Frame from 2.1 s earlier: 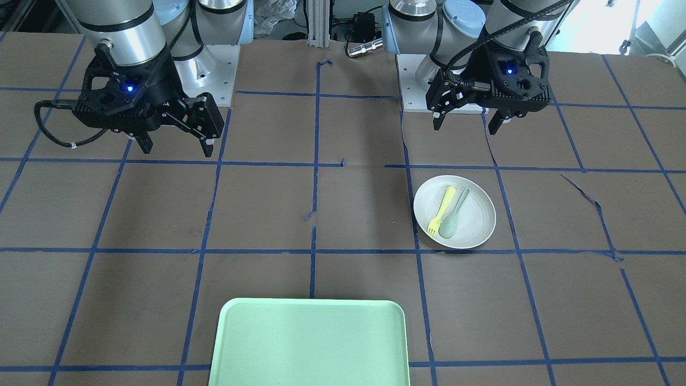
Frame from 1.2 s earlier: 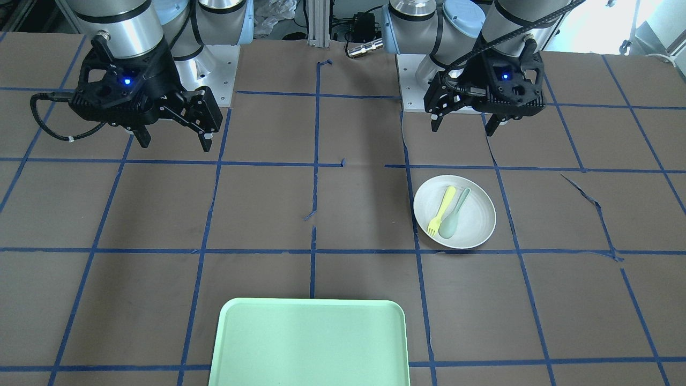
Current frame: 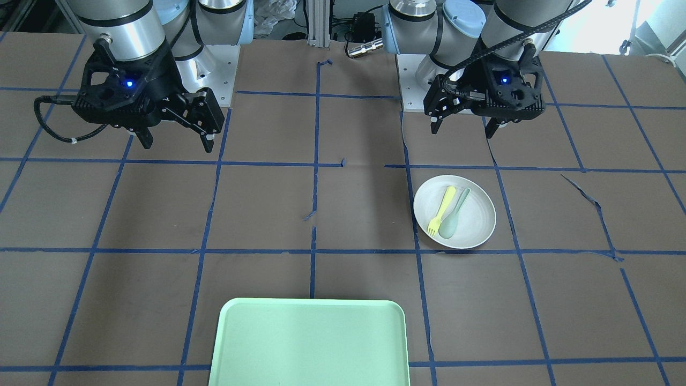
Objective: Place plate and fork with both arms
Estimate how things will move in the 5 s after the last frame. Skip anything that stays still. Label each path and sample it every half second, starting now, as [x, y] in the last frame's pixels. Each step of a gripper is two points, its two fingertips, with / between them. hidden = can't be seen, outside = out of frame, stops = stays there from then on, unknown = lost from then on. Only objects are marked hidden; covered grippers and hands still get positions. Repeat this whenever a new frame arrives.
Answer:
white round plate: [454, 211] [454, 211] [454, 211] [454, 211] [454, 211] [454, 211] [454, 213] [429, 243] [395, 286] [358, 330] [333, 362]
yellow plastic fork: [442, 211] [442, 211] [442, 211] [442, 211] [442, 211] [442, 211] [441, 211] [416, 242] [380, 288] [342, 334] [321, 364]
pale green spoon: [454, 213] [454, 213] [454, 213] [454, 213] [454, 213] [454, 213] [454, 213] [429, 242] [395, 282] [359, 326] [336, 360]
robot's left gripper: [484, 135]/[435, 131] [484, 140]/[435, 136] [513, 161]/[469, 155] [522, 187]/[485, 180] [506, 201]/[476, 195] [494, 210]/[481, 207] [492, 210]/[489, 210] [477, 225]/[475, 225] [445, 254]/[443, 254] [398, 301]/[397, 302] [371, 348]/[370, 349]

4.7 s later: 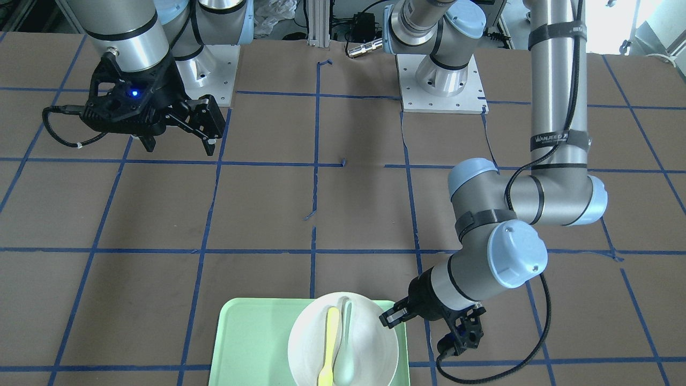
white round plate: [343, 345] [329, 370] [318, 385] stops
yellow plastic fork: [329, 350] [317, 372] [308, 385] stops
pale green spoon: [345, 343] [332, 369] [322, 384] stops
robot's left gripper: [386, 319]/[384, 320] [369, 356]/[367, 357] [361, 362]/[359, 363] [360, 359]/[355, 363] [397, 325]/[366, 340] [455, 264]/[415, 271] [481, 193]/[437, 198] [480, 165]/[433, 166] stops
robot's right gripper: [212, 154]/[158, 151] [212, 154]/[158, 151] [212, 154]/[158, 151] [212, 155]/[158, 152] [212, 155]/[158, 152] [212, 155]/[158, 152] [212, 155]/[158, 151] [209, 155]/[154, 151] [203, 166]/[147, 161] [236, 244]/[181, 243] [281, 337]/[233, 331]

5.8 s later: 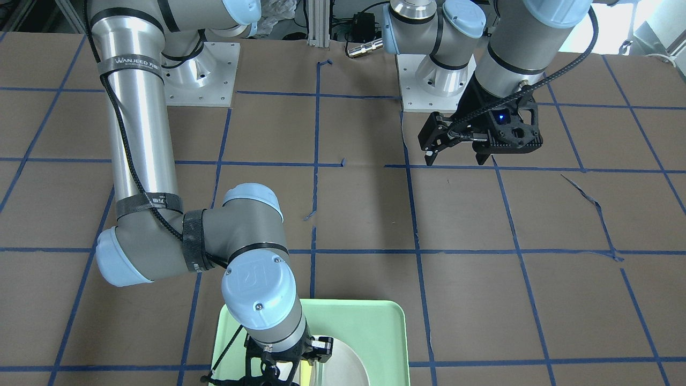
robot's right gripper: [314, 358]/[287, 355] [318, 367]/[294, 364] [317, 373]/[297, 371] [317, 375]/[298, 373] [322, 373]/[304, 371] [323, 374]/[305, 373] [320, 374]/[308, 373] [317, 373]/[307, 373] [314, 371]/[305, 371] [313, 370]/[305, 370] [308, 366]/[308, 366]

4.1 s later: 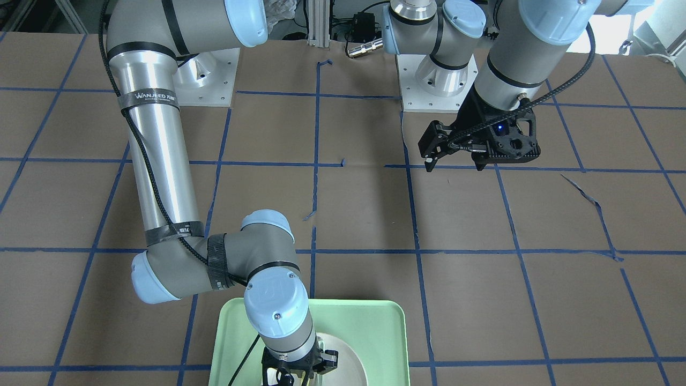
robot's right gripper: [313, 371]/[305, 370] [313, 370]/[305, 370] [308, 365]/[307, 365] [308, 369]/[304, 368] [315, 370]/[300, 369] [316, 372]/[301, 371] [317, 372]/[303, 370] [318, 370]/[305, 369] [317, 367]/[306, 365] [313, 365]/[307, 364] [301, 362]/[294, 362]

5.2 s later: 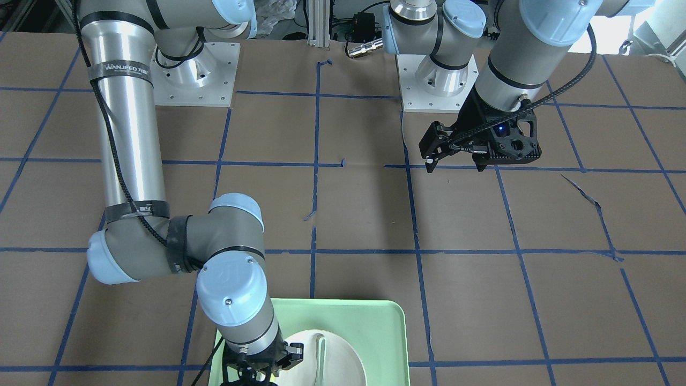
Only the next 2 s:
robot's right gripper: [280, 369]/[273, 369] [250, 369]/[244, 370] [254, 358]/[227, 359] [249, 308]/[203, 309] [218, 235]/[169, 234]

